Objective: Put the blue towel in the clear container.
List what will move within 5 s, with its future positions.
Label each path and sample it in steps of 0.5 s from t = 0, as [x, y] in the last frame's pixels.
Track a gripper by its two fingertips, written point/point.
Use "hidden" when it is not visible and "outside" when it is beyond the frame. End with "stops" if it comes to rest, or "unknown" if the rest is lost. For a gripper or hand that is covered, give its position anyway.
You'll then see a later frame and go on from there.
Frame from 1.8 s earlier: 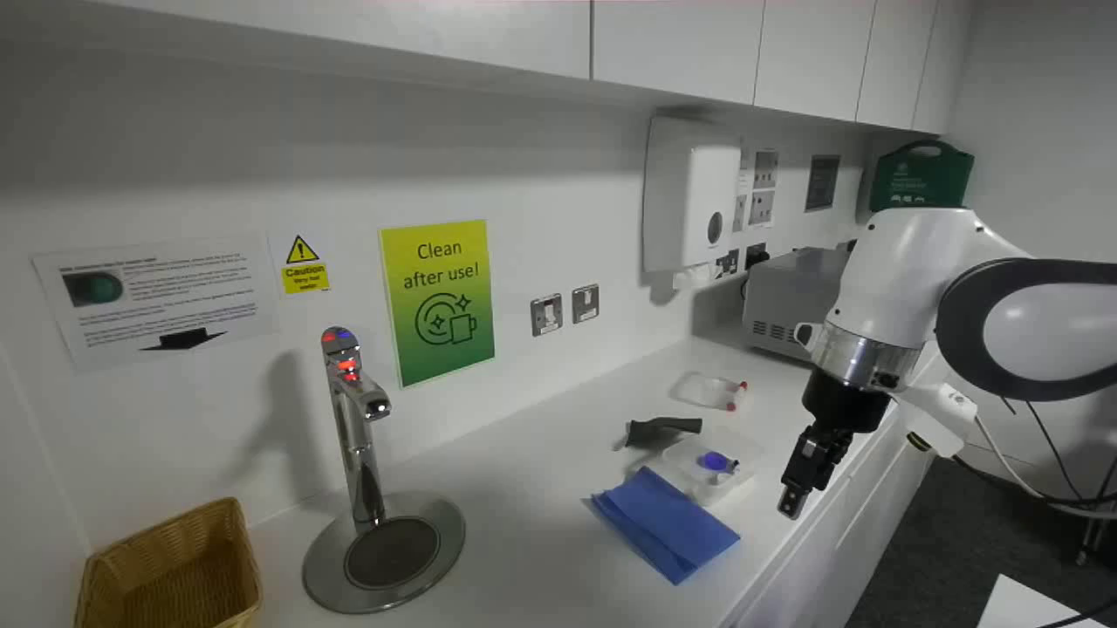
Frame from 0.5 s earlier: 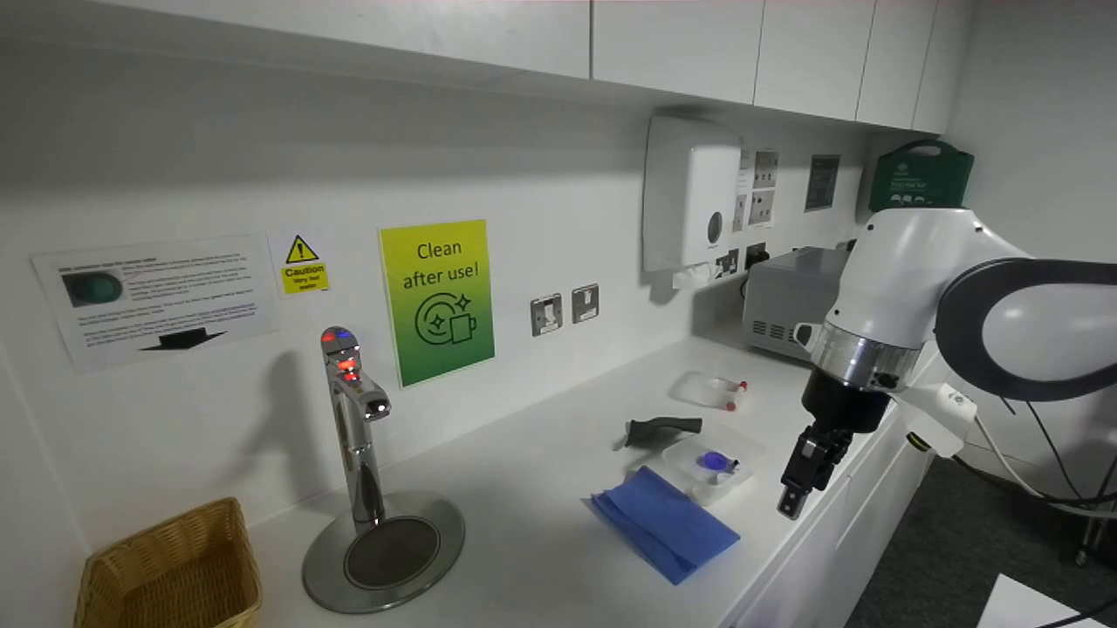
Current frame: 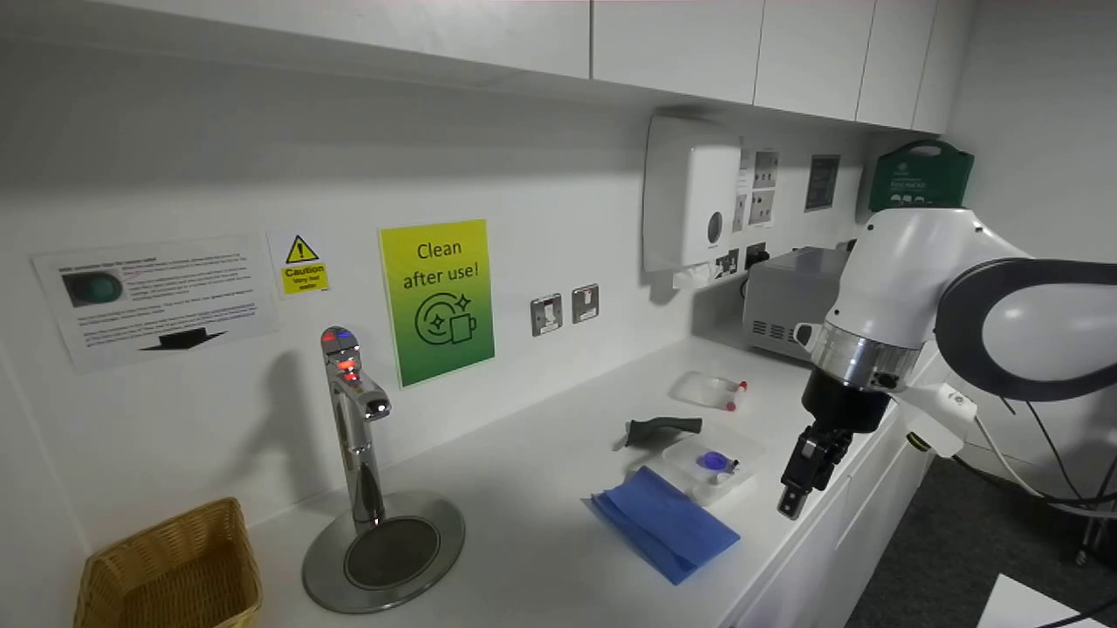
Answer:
gripper: [812, 485]/[786, 513] [812, 485]/[786, 513] [812, 485]/[786, 513] [812, 485]/[786, 513] [812, 487]/[787, 515] [812, 463]/[788, 498] [789, 430]/[776, 477] [786, 433]/[773, 480] [785, 437]/[772, 484] [748, 435]/[735, 481] [695, 444]/[678, 491]

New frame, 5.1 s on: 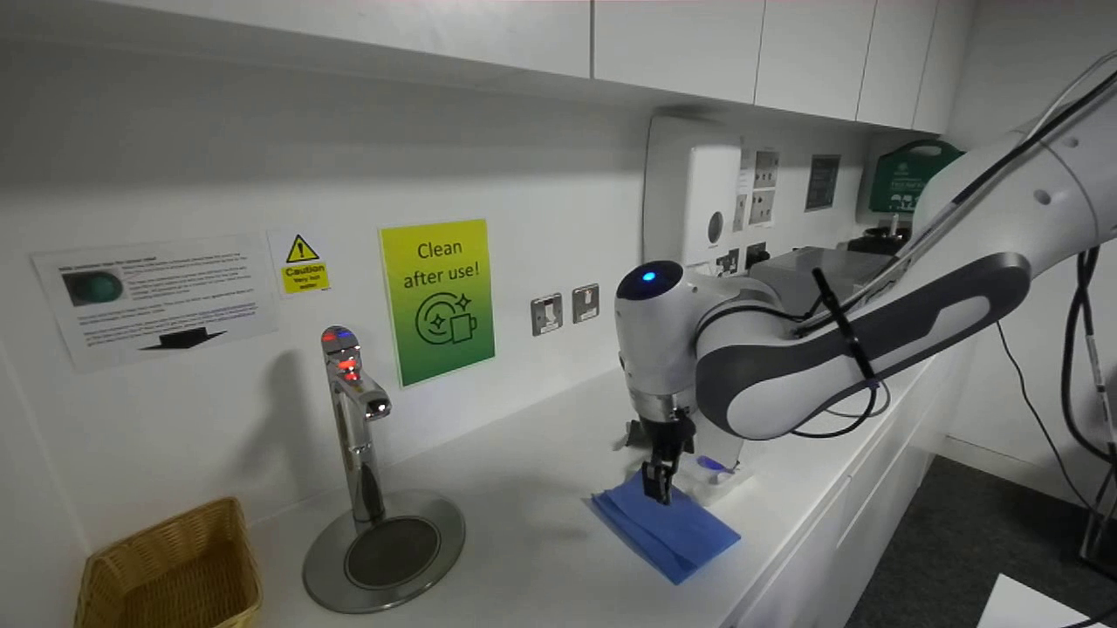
gripper: [684, 452]/[664, 499] [668, 464]/[646, 512] [668, 467]/[646, 515] [663, 471]/[643, 521] [660, 478]/[643, 527] [639, 484]/[620, 533] [630, 488]/[610, 538] [633, 499]/[614, 550] [642, 497]/[623, 546] stops

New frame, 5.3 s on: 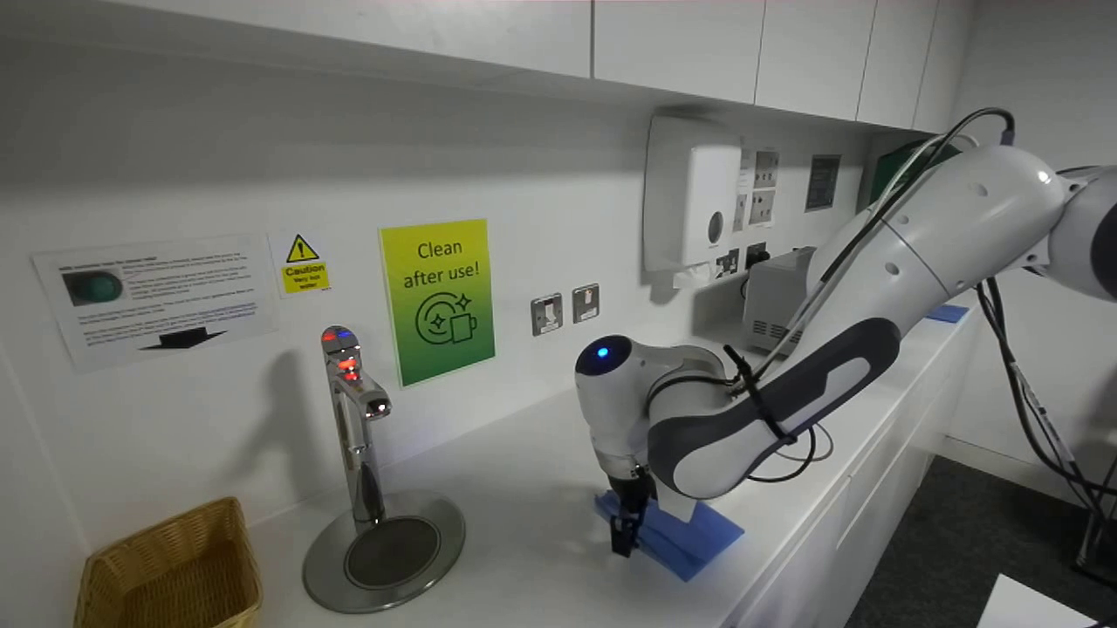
blue towel: [670, 525] [672, 529] [670, 521] [666, 500] [662, 474] [669, 442] [676, 440] [700, 451] [734, 437] [753, 409] [728, 405]
gripper: [655, 499]/[636, 548] [663, 509]/[647, 553] [658, 515]/[652, 531] [654, 515]/[653, 518] [653, 473]/[651, 476] [657, 436]/[654, 438] [665, 427]/[661, 429] [698, 432]/[694, 432] [746, 418]/[741, 417] [770, 383]/[766, 381] [731, 359]/[727, 358]

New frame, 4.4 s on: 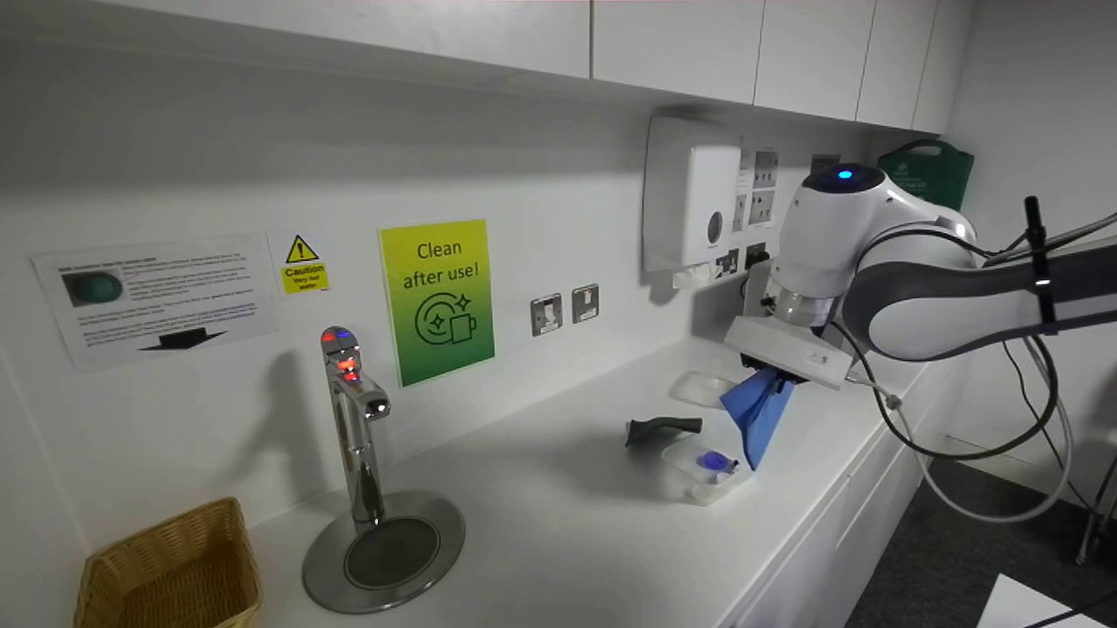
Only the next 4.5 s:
blue towel: [757, 410] [733, 406] [709, 401] [701, 427] [697, 442] [697, 448] [696, 449] [690, 441] stops
gripper: [771, 389]/[767, 387] [738, 361]/[734, 360] [712, 374]/[708, 373] [700, 404]/[697, 404] [699, 415]/[696, 415] [704, 422]/[700, 421] [716, 429]/[686, 422] [709, 405]/[657, 396] [674, 388]/[618, 384] [624, 440]/[571, 435]

